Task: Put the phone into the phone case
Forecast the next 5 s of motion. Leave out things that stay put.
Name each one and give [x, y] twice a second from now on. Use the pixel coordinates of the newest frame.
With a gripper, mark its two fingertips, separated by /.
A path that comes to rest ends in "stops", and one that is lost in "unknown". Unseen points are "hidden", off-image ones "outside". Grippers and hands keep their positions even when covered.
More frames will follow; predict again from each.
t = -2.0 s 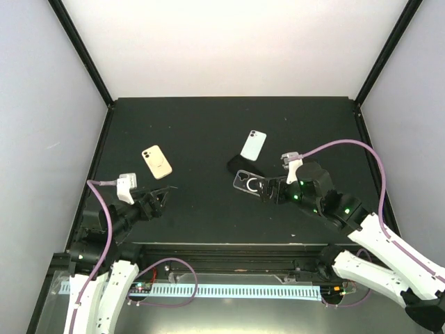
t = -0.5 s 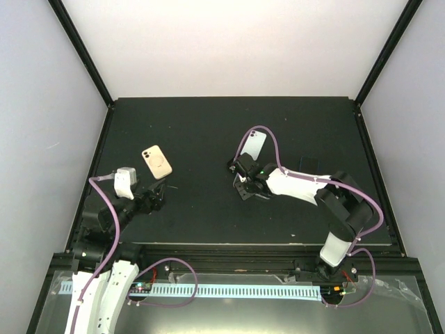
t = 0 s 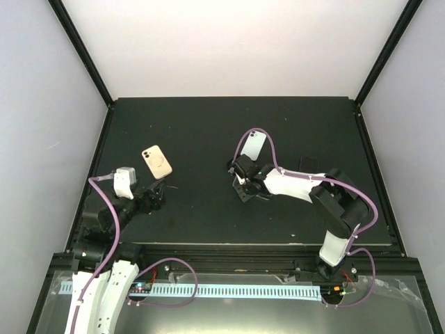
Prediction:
clear phone case: [252, 188] [249, 197] [237, 203] [227, 207] stops
blue phone: [308, 173] [308, 173] [308, 173] [308, 173] [308, 173] [308, 173] [308, 173] [308, 173] [306, 173] [292, 176] [270, 178]
left gripper: [165, 180]/[164, 193] [164, 180]/[163, 193] [163, 179]/[163, 192] [163, 179]/[163, 192] [163, 179]/[163, 192] [163, 179]/[163, 192] [163, 179]/[163, 192] [163, 179]/[163, 192] [163, 179]/[163, 192] [171, 179]/[169, 189] [178, 166]/[176, 173]
right gripper: [235, 186]/[238, 189] [233, 187]/[236, 191] [228, 189]/[231, 193] [225, 190]/[230, 194] [252, 180]/[262, 186] [279, 169]/[294, 178] [296, 163]/[315, 173] [296, 164]/[316, 173] [294, 165]/[315, 173] [281, 170]/[302, 173] [260, 175]/[280, 175]

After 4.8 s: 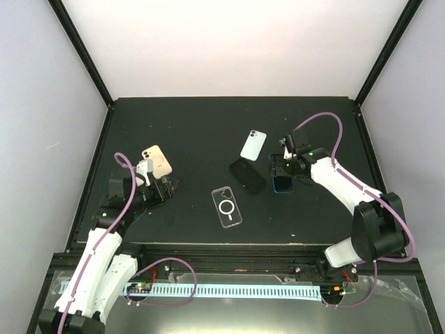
clear phone case: [227, 207] [227, 207] [227, 207] [227, 207] [227, 207] [227, 207] [228, 207] [228, 207] [225, 209] [222, 212] [220, 213]
blue phone: [281, 173] [255, 186] [234, 201] [223, 201] [222, 204] [223, 204] [225, 205] [227, 205] [223, 208] [219, 211] [217, 212]
left gripper: [179, 180]/[176, 188] [177, 144]/[175, 151] [191, 171]/[189, 176] [192, 179]/[190, 184] [191, 180]/[189, 184] [192, 181]/[190, 185] [192, 182]/[190, 186] [193, 183]/[191, 187] [199, 187]/[197, 191] [204, 192]/[202, 195] [207, 193]/[205, 196]
right gripper: [270, 169]/[291, 172] [244, 183]/[262, 181] [227, 199]/[241, 193] [217, 197]/[230, 192] [213, 200]/[229, 194] [216, 199]/[229, 194] [219, 198]/[230, 194] [223, 198]/[231, 194] [224, 200]/[229, 198] [224, 202]/[227, 203] [224, 203]/[226, 205]

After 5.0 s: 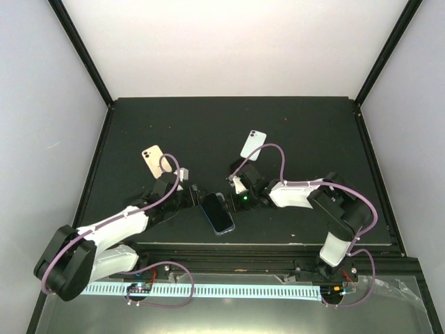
clear phone case: [220, 213] [220, 214] [219, 215] [217, 213] [215, 212] [214, 212] [214, 212] [213, 211] [211, 210] [212, 205] [212, 198]
blue phone: [217, 212] [217, 214] [218, 214] [217, 212] [215, 212] [214, 212] [214, 211] [213, 211] [211, 210] [212, 205] [212, 198]
left gripper: [207, 193]/[205, 196] [208, 199]/[206, 202] [209, 202]/[208, 205] [211, 202]/[209, 205] [211, 203]/[210, 206] [209, 206]/[208, 209] [207, 209]/[205, 212] [204, 211]/[203, 213] [204, 209]/[202, 212] [206, 201]/[203, 207] [201, 193]/[198, 200]
right gripper: [224, 202]/[226, 205] [224, 204]/[227, 207] [224, 205]/[226, 208] [224, 204]/[226, 206] [223, 203]/[225, 206] [224, 204]/[227, 207] [223, 204]/[226, 208] [219, 203]/[222, 208] [215, 201]/[218, 206] [217, 200]/[220, 204] [218, 195]/[220, 198]

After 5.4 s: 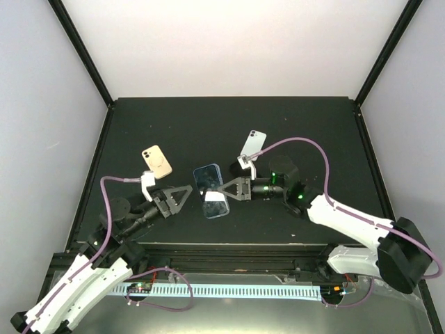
clear phone case: [211, 191] [212, 189] [211, 189] [209, 190] [208, 193] [209, 197] [210, 202] [216, 212] stops
blue phone: [211, 191] [212, 189] [211, 189] [209, 190] [208, 193] [209, 197] [210, 202] [216, 212] stops
left gripper: [192, 188]/[190, 194] [197, 193]/[195, 197] [198, 195]/[196, 199] [200, 192]/[197, 196] [199, 196]/[197, 200] [200, 199]/[198, 203] [200, 201]/[198, 204] [197, 197]/[195, 201] [200, 193]/[198, 197] [201, 193]/[199, 197] [204, 201]/[202, 204]

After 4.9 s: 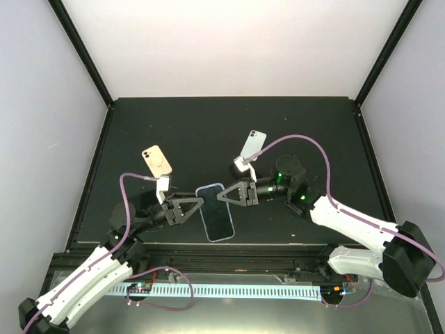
clear phone case: [215, 212] [216, 209] [217, 211] [217, 208] [215, 205] [212, 189] [207, 168] [211, 166] [208, 168] [206, 171] [206, 171]
blue phone: [215, 212] [216, 209] [217, 211] [217, 208] [215, 205] [212, 189] [207, 168] [211, 166] [208, 168] [206, 171] [206, 171]
left gripper: [203, 200]/[201, 204] [208, 202]/[206, 204] [211, 203]/[209, 206] [211, 201]/[209, 204] [210, 197]/[208, 201] [207, 182]/[205, 186] [202, 160]/[200, 163] [206, 156]/[204, 160] [202, 159]/[200, 163] [198, 162]/[196, 167] [201, 177]/[197, 182]
right gripper: [217, 196]/[219, 199] [216, 186]/[219, 190] [218, 182]/[221, 187] [220, 181]/[224, 187] [223, 180]/[227, 187] [228, 178]/[233, 187] [237, 179]/[244, 187] [237, 176]/[244, 184] [239, 166]/[246, 174] [240, 156]/[247, 163] [240, 149]/[255, 156]

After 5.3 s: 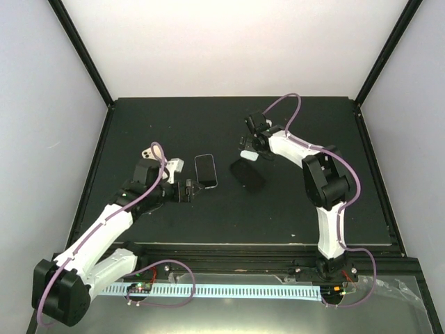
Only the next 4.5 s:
white phone: [253, 145] [253, 145] [253, 145] [253, 145] hidden hidden hidden [252, 183] [240, 183] [215, 199]
black phone case: [248, 175] [248, 175] [248, 175] [244, 176] [236, 179] [228, 181] stops
left gripper: [203, 186]/[199, 191] [202, 188]/[198, 193] [201, 189]/[197, 194] [200, 190]/[196, 196] [199, 194]/[195, 198] [198, 197]/[194, 201] [200, 197]/[196, 201] [201, 189]/[197, 193] [202, 182]/[199, 186] [201, 182]/[199, 185]
right gripper: [240, 145]/[259, 153] [238, 145]/[260, 153] [237, 147]/[260, 154] [236, 153]/[260, 159] [238, 169]/[258, 171] [240, 184]/[257, 183] [244, 197]/[262, 194] [250, 203]/[267, 197] [241, 198]/[257, 191] [220, 216]/[233, 203]

